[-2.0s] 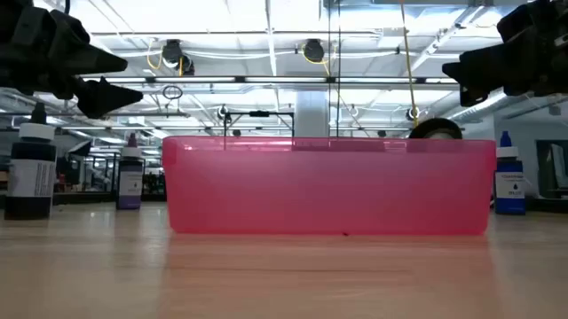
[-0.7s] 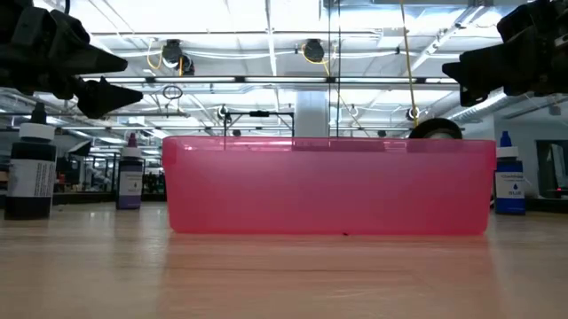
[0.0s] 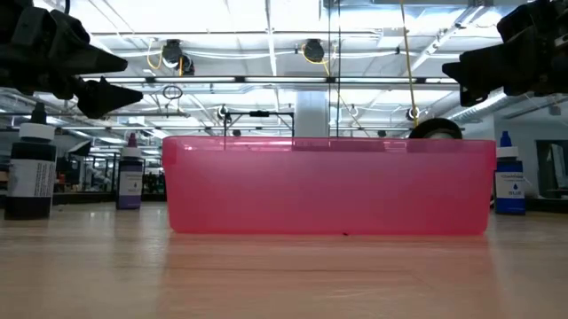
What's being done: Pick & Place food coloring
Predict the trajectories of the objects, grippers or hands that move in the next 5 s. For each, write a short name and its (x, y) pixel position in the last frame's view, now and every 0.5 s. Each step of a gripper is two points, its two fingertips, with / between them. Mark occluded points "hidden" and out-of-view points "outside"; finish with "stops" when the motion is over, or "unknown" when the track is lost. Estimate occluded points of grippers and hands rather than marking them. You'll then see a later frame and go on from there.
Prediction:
robot's right gripper: (457, 65)/(445, 74) (457, 65)/(445, 74) (453, 56)/(442, 67) (416, 54)/(415, 62) (422, 142)/(417, 139) (433, 175)/(431, 171) (449, 193)/(447, 187) (441, 193)/(439, 188) (437, 193)/(436, 189) (437, 191)/(437, 189) (417, 166)/(417, 166)

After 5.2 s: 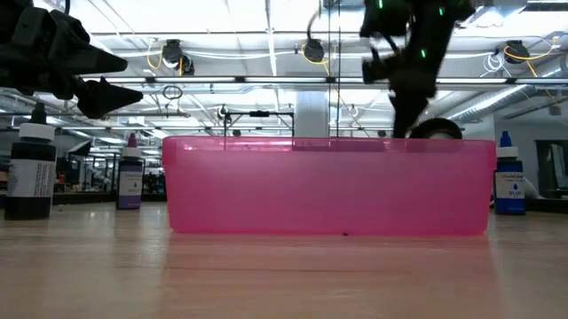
robot's right gripper: (392, 130)/(393, 131) (352, 85)/(351, 87) (344, 153)/(344, 154) (347, 176)/(347, 176) (364, 191)/(362, 190) (353, 167)/(352, 168) (378, 101)/(381, 103) (401, 143)/(407, 141) (400, 177)/(406, 174) (394, 182)/(399, 179) (394, 189)/(398, 186)

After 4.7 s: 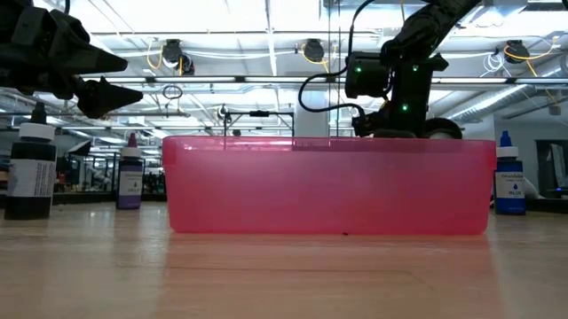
dark food coloring bottle: hidden hidden hidden hidden hidden (363, 112) hidden (411, 210) stops
robot's right gripper: (394, 182)/(399, 179) (398, 198)/(401, 194) (398, 198)/(401, 194) (399, 197)/(400, 195) (387, 177)/(388, 176) (356, 110)/(356, 112) (400, 164)/(398, 164) (420, 189)/(415, 187) (391, 121)/(389, 126) (364, 117)/(366, 119) (351, 158)/(354, 157)

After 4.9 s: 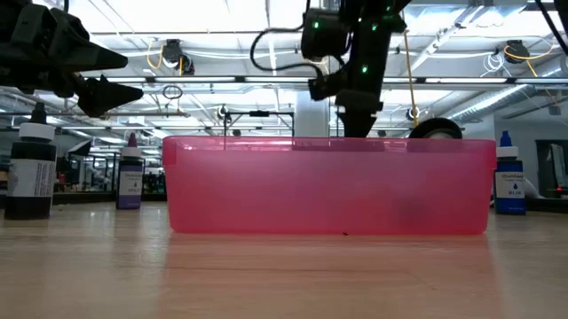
dark white-labelled food coloring bottle: hidden hidden hidden hidden hidden hidden hidden (358, 120) hidden (402, 209) (401, 210)
robot's right gripper: (352, 152)/(354, 150) (352, 176)/(354, 174) (357, 189)/(358, 186) (358, 189)/(359, 186) (357, 187)/(358, 187) (348, 153)/(349, 153) (330, 84)/(329, 86) (365, 110)/(363, 111) (391, 158)/(389, 159) (398, 172)/(392, 174) (364, 115)/(360, 120)

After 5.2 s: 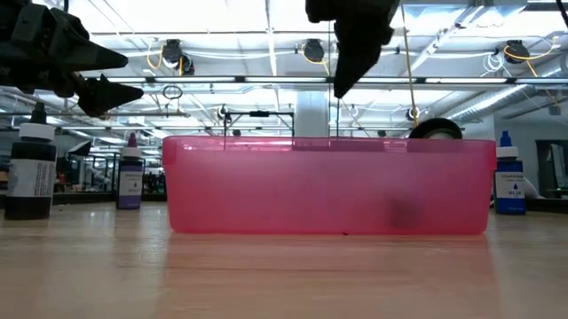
robot's right gripper: (338, 86)/(340, 90) (343, 138)/(350, 136) (354, 181)/(360, 178) (355, 183)/(361, 180) (365, 191)/(371, 188) (360, 193)/(366, 190) (360, 193)/(365, 191) (356, 192)/(357, 191) (339, 140)/(340, 140) (309, 64)/(308, 66) (337, 166)/(334, 166)

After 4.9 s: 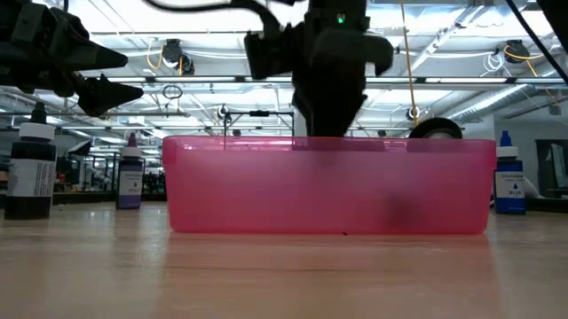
robot's right gripper: (333, 155)/(331, 156) (343, 178)/(339, 178) (338, 156)/(331, 159) (305, 99)/(308, 99) (312, 155)/(322, 155) (320, 181)/(329, 179) (324, 188)/(334, 186) (319, 191)/(329, 190) (320, 191)/(327, 190) (323, 170)/(324, 171) (308, 93)/(309, 94)

